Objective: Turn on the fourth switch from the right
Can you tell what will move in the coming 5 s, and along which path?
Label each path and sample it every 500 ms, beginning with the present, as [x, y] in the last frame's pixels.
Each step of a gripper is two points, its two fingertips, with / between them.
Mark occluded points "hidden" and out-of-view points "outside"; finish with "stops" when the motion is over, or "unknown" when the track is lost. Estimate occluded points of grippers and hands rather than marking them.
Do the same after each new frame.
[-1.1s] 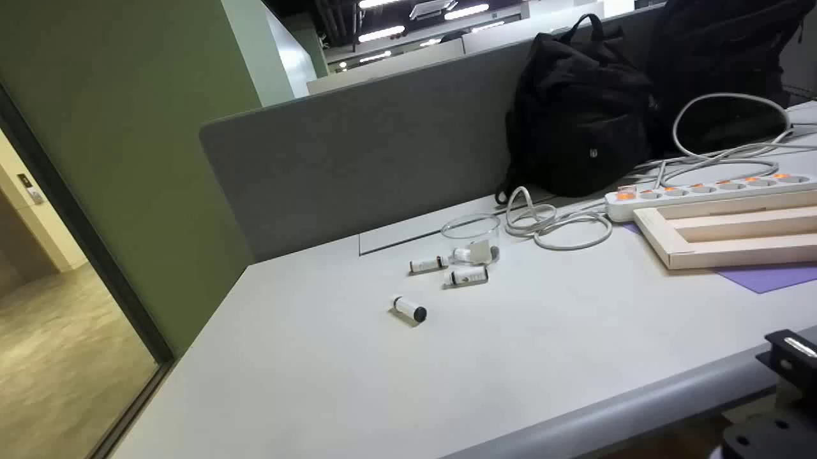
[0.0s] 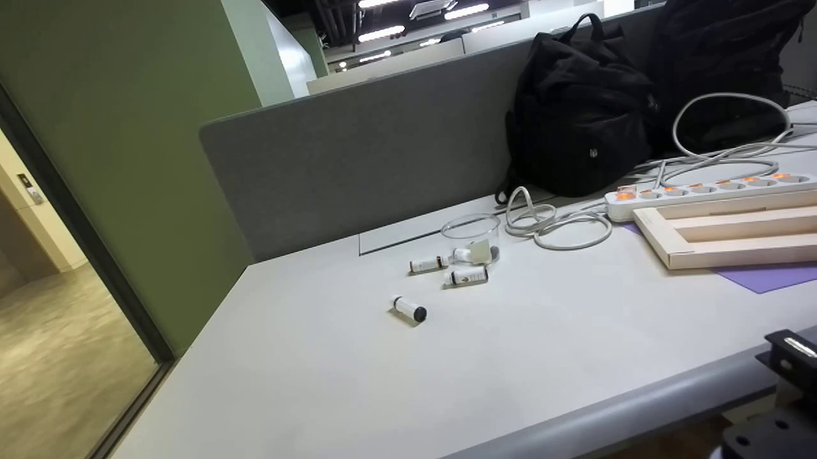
gripper: outside outside outside/[704, 1] [729, 40]/[687, 47] [701, 123]/[685, 124] [696, 154]/[696, 154] [709, 166]/[709, 166] [707, 177]/[707, 177] stops

